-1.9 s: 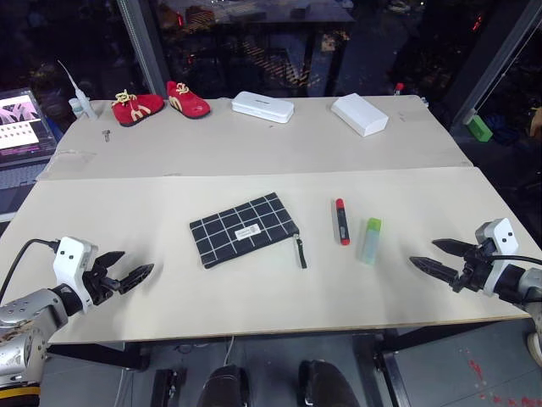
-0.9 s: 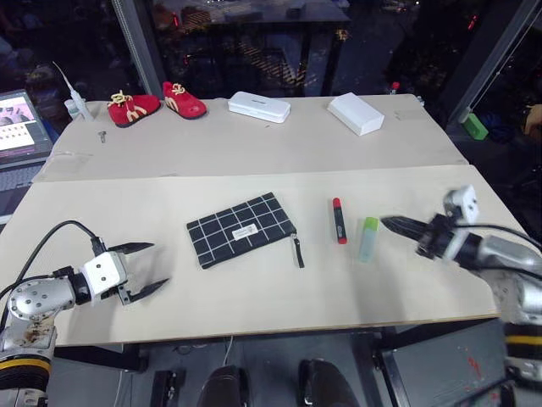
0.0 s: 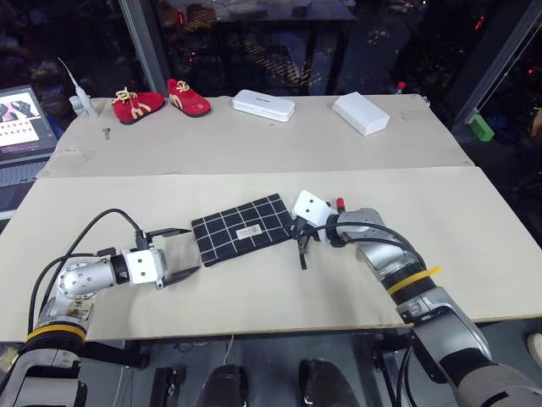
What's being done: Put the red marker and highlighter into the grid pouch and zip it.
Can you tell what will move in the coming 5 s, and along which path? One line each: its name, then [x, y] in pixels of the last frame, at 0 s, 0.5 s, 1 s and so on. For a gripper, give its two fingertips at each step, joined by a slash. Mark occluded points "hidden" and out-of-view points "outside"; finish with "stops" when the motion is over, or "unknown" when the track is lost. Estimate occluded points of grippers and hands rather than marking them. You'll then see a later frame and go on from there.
black grid pouch: [244, 230] [244, 230] [244, 230] [247, 226] [250, 222] [252, 216] [254, 211] [255, 208] stops
left gripper: [192, 231]/[201, 266] [210, 231]/[218, 261] [229, 231]/[235, 255] [235, 239]/[237, 248] [239, 239]/[239, 242] [238, 230]/[239, 233] [238, 221]/[239, 225] [238, 216]/[239, 220] stops
right gripper: [285, 229]/[289, 223] [283, 227]/[286, 222] [280, 226]/[284, 220] [276, 216]/[287, 204] [288, 186]/[304, 169] [291, 197]/[302, 186] [293, 209]/[300, 203] [290, 217]/[293, 215] [265, 223]/[267, 221] [241, 234]/[243, 231] [252, 236]/[262, 217]

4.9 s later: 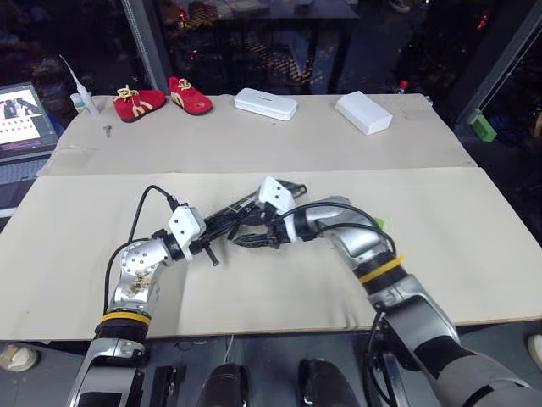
black grid pouch: [256, 205] [259, 212] [263, 211] [264, 210] [263, 210] [263, 210] [261, 208] [261, 212] stops
green highlighter: [371, 241] [371, 241] [371, 241] [371, 241] [376, 239] [345, 197] [317, 203] [288, 214] [266, 218] [262, 218] hidden
right gripper: [232, 242]/[240, 221] [329, 211]/[353, 198] [361, 226]/[385, 216] [358, 238]/[383, 234] [369, 241]/[383, 239] [343, 205]/[352, 194] [317, 210]/[321, 198] [286, 220]/[288, 208] [264, 226]/[266, 209] [283, 218]/[292, 195] [328, 203]/[350, 193]

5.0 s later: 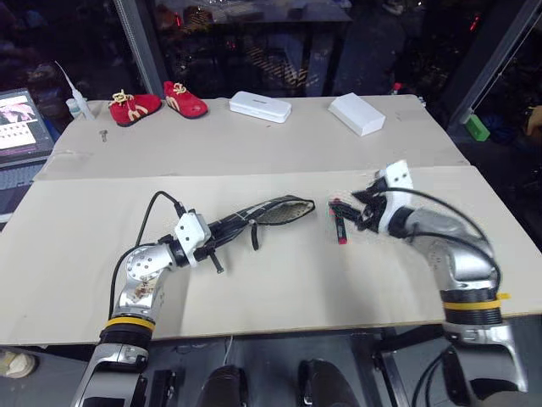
red and black marker: [342, 221] [345, 221] [348, 220] [336, 182] [319, 200] [296, 216] hidden hidden hidden hidden hidden
right gripper: [328, 203]/[350, 193] [335, 212]/[351, 206] [343, 221]/[352, 218] [335, 187]/[341, 179] [319, 205]/[322, 196] [292, 219]/[293, 211] [271, 223]/[274, 208] [257, 222]/[267, 198] [265, 249]/[279, 230] [248, 252]/[265, 235] [245, 238]/[254, 230]

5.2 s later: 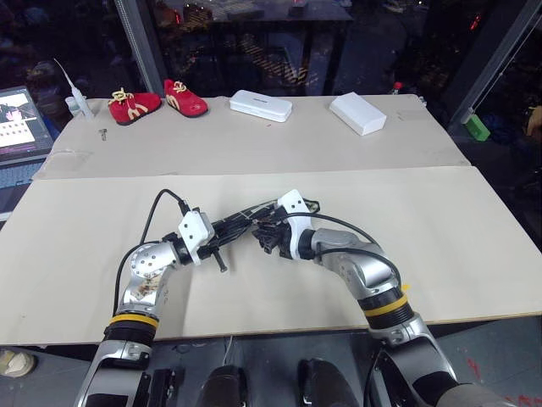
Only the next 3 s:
black grid pouch: [266, 215] [269, 215] [271, 216] [275, 217] [284, 220] [294, 242] [290, 243]
left gripper: [250, 220]/[251, 223] [252, 220]/[252, 224] [252, 221]/[253, 225] [255, 224]/[256, 227] [263, 226]/[264, 229] [284, 245]/[282, 261] [228, 213]/[244, 228]
right gripper: [252, 232]/[255, 229] [299, 228]/[302, 226] [320, 225]/[323, 222] [338, 226]/[345, 218] [362, 234]/[381, 215] [359, 259]/[379, 239] [367, 248]/[388, 231]

